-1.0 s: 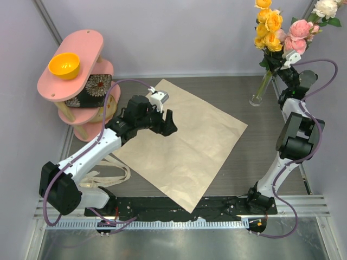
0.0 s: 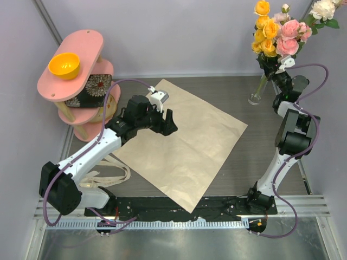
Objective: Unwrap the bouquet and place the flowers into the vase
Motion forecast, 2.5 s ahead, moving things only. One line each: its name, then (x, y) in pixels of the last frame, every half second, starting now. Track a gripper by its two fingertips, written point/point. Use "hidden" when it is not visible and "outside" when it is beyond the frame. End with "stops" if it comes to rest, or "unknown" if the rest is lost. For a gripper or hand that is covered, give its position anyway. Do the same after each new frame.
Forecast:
robot's right gripper: (261, 60)/(262, 60) (256, 63)/(261, 61) (253, 67)/(263, 62) (249, 66)/(265, 60) (254, 71)/(274, 67) (260, 78)/(281, 82)

